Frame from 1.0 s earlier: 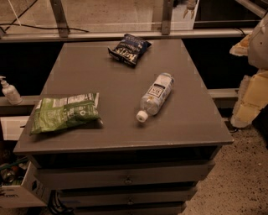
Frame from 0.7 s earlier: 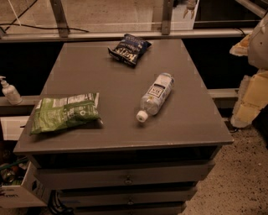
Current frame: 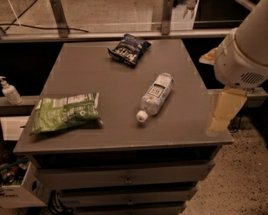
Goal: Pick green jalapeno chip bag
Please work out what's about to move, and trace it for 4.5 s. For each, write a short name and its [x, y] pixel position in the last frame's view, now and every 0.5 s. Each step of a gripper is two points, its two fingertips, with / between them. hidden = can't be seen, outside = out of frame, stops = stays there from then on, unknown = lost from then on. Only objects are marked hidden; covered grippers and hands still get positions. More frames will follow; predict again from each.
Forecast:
robot gripper: [201, 61]/[211, 134] [171, 68]/[185, 142] [144, 73]/[160, 151] [120, 74]/[137, 153] [107, 76]/[125, 155] [100, 75]/[119, 153] [89, 76]/[107, 150] [80, 78]/[93, 148] [73, 81]/[84, 147] [70, 90]/[77, 144]

